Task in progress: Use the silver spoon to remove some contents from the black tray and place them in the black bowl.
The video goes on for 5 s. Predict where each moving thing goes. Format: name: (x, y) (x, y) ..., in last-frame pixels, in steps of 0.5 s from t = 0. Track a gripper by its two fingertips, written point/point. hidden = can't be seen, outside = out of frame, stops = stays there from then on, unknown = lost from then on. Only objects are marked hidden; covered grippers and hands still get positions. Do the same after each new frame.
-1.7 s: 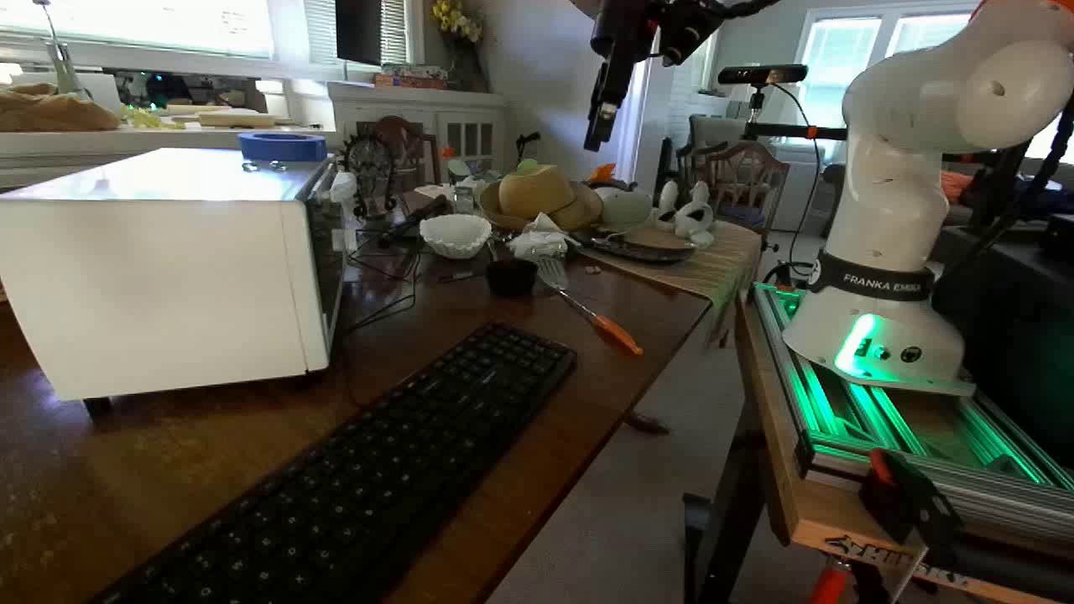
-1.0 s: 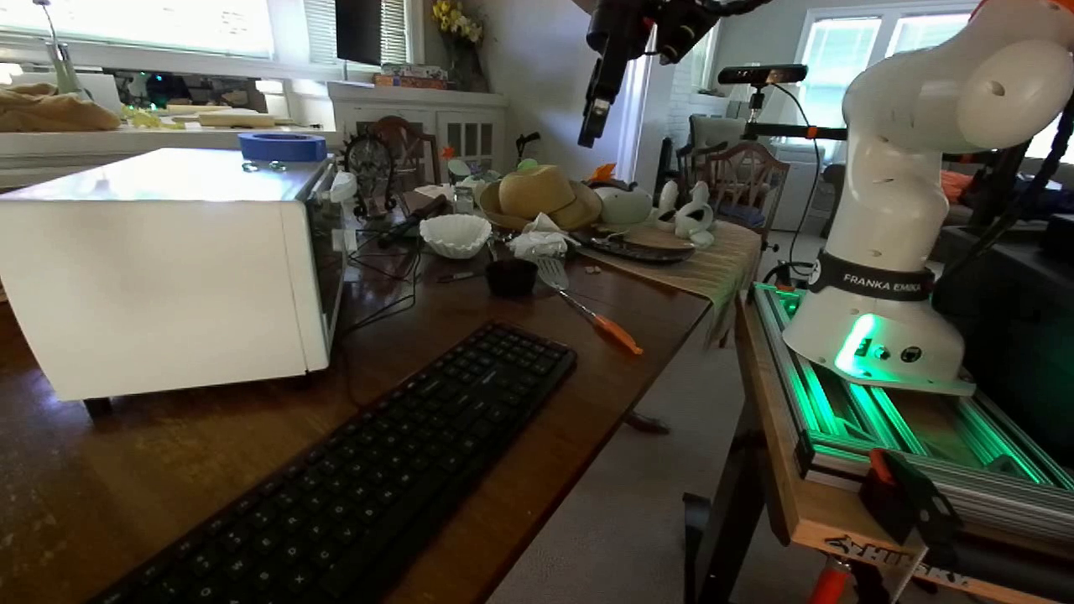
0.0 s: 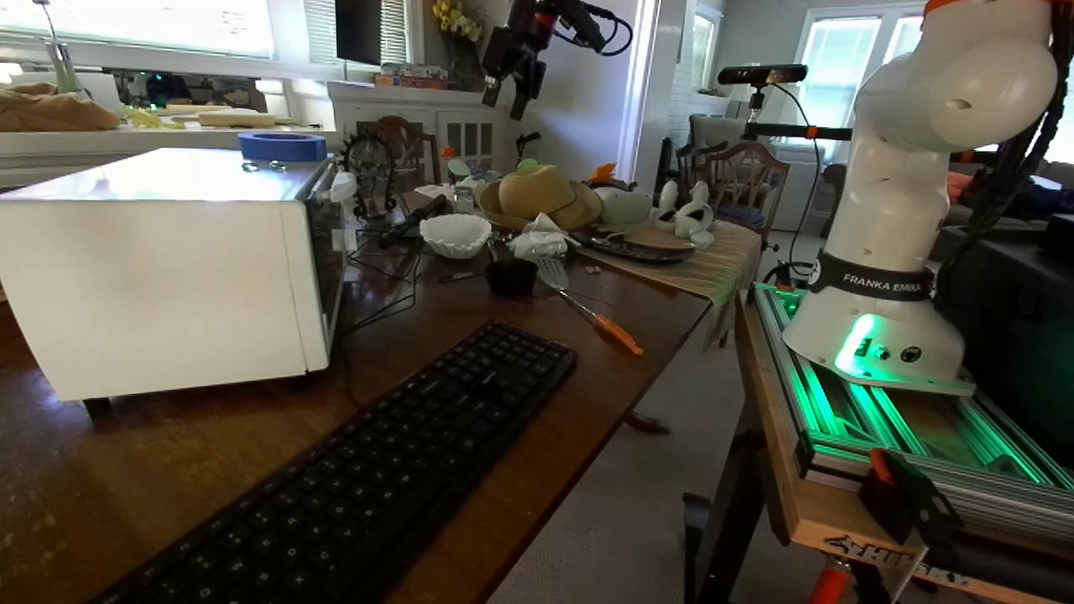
gripper: (515, 120)/(490, 108) (513, 123)/(487, 110) (523, 139)/(490, 126) (584, 181)/(547, 172) (606, 187)/(568, 178) (622, 199)/(582, 192) (633, 206)/(595, 198) (639, 220)/(602, 214) stops

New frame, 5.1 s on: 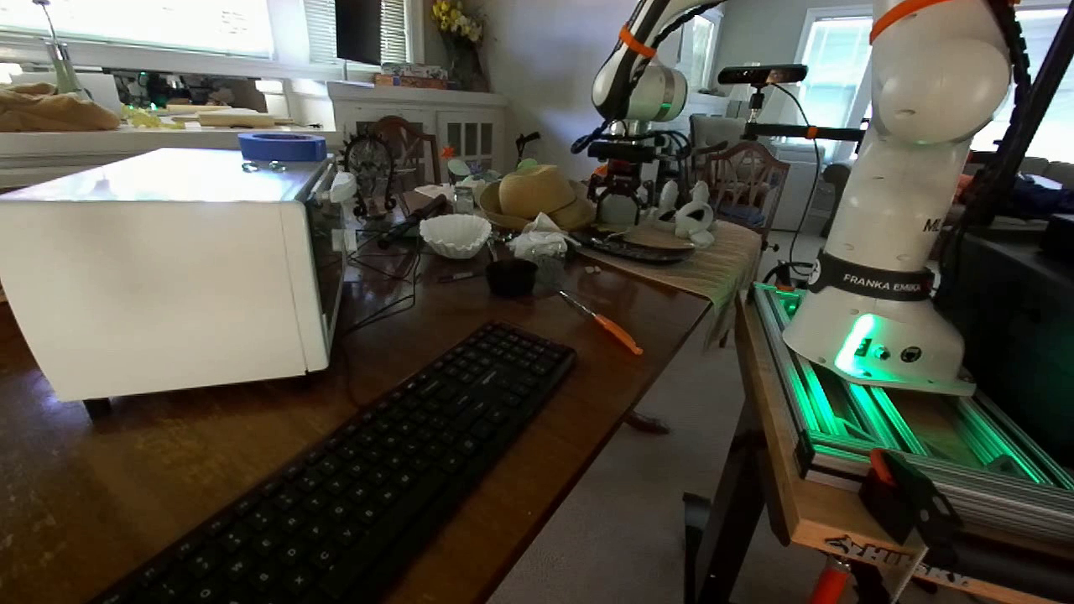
gripper: (636, 225)/(600, 219) (633, 227)/(599, 221) (631, 230)/(597, 224) (622, 236)/(597, 232) (610, 237)/(601, 236) (607, 237)/(604, 237) (612, 231)/(608, 231) (608, 217)/(605, 215) (611, 209)/(608, 207) stops

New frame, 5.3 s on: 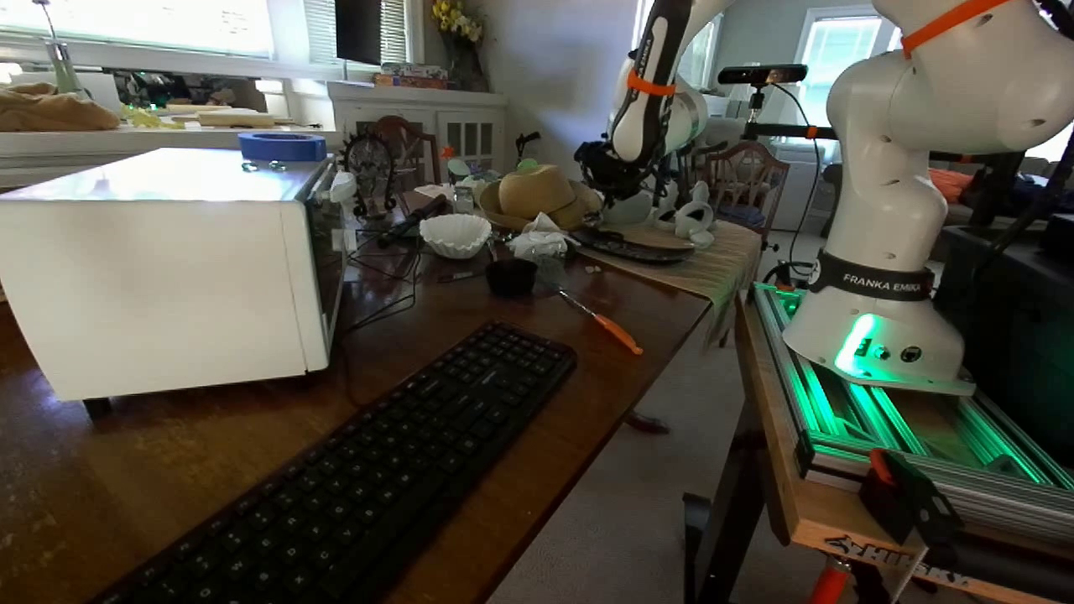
silver spoon: (601, 230) (605, 232) (611, 232) (619, 234) (626, 236) (632, 238) (636, 239) (641, 241) (645, 241) (646, 237) (644, 230)
gripper: (610, 207)/(607, 206) (604, 217)/(601, 215) (603, 221)/(600, 219) (607, 223)/(604, 221) (604, 226)/(601, 225) (608, 229)/(605, 228) (613, 230)/(610, 228) (613, 233)/(610, 231) (609, 235)/(606, 234) (609, 236)/(606, 235) (617, 230)/(613, 230)

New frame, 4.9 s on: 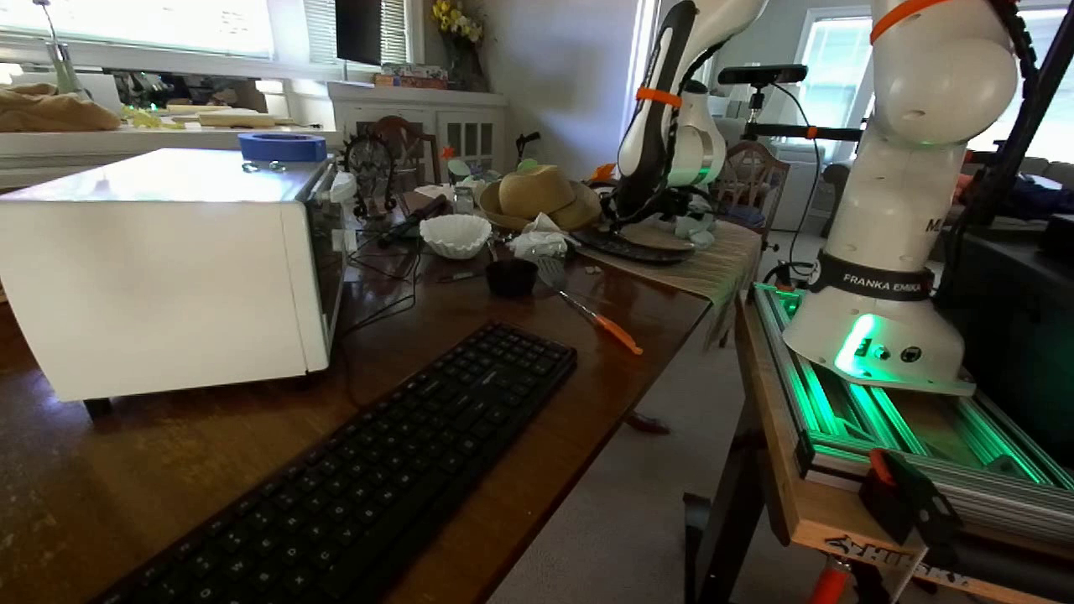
silver spoon: (644, 230) (643, 234) (640, 234) (616, 202) (592, 169) (573, 167) (550, 169) (519, 175) (488, 181) (485, 192) (488, 203)
gripper: (615, 231)/(611, 231) (638, 234)/(634, 234) (639, 233)/(635, 234) (616, 199)/(612, 200) (590, 170)/(586, 171) (587, 170)/(584, 171) (549, 166)/(545, 167) (515, 168)/(511, 169) (496, 172)/(491, 174) (496, 181)/(491, 182) (495, 187)/(491, 188)

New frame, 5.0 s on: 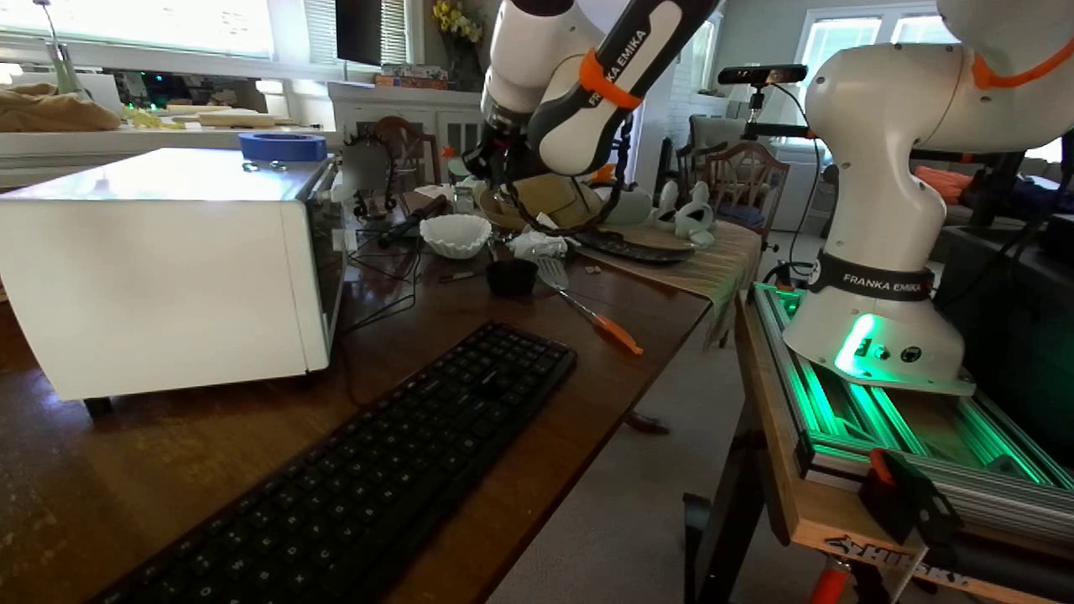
silver spoon: (488, 203) (490, 212) (493, 221) (495, 229) (498, 235) (501, 238) (503, 242) stops
gripper: (495, 187)/(491, 188) (493, 194)/(489, 196) (493, 200)/(489, 202) (497, 201)/(493, 203) (495, 203)/(491, 205) (500, 199)/(496, 201) (507, 188)/(503, 190) (507, 181)/(503, 183) (502, 172)/(499, 174) (501, 163)/(497, 166) (500, 157)/(496, 160)

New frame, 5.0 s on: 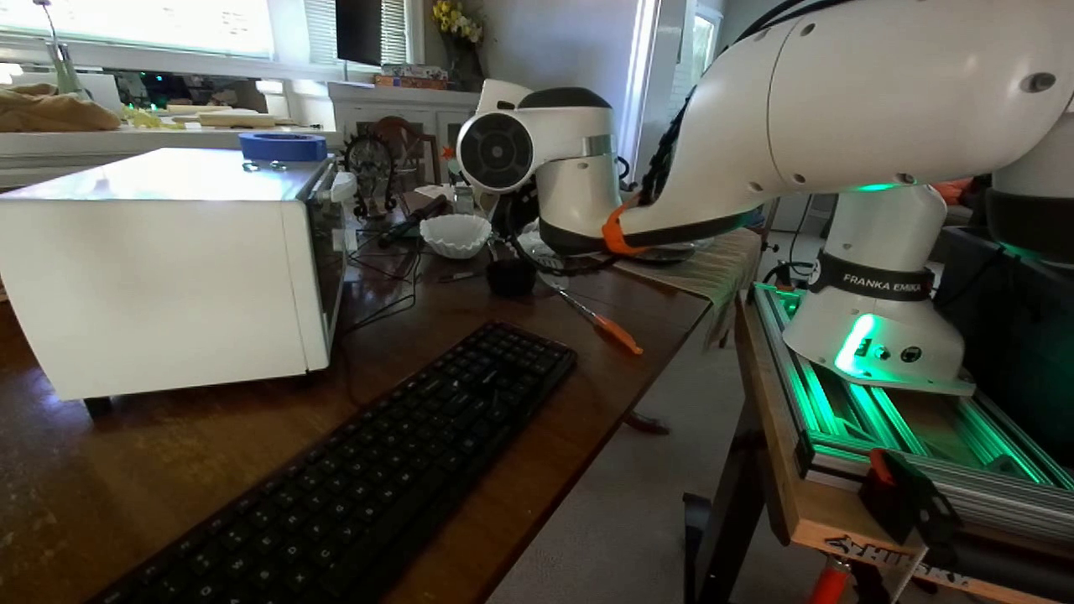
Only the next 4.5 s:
silver spoon: (507, 248) (505, 248) (503, 247) (504, 236) (505, 225) (522, 201) (525, 188) (512, 181) (493, 176) (514, 213)
gripper: (500, 157)/(496, 160) (494, 155)/(490, 158) (492, 150)/(488, 153) (493, 151)/(490, 154) (510, 154)/(506, 156) (538, 165)/(533, 165) (532, 170)/(528, 169) (507, 180)/(503, 179) (503, 197)/(499, 196) (523, 230)/(520, 229)

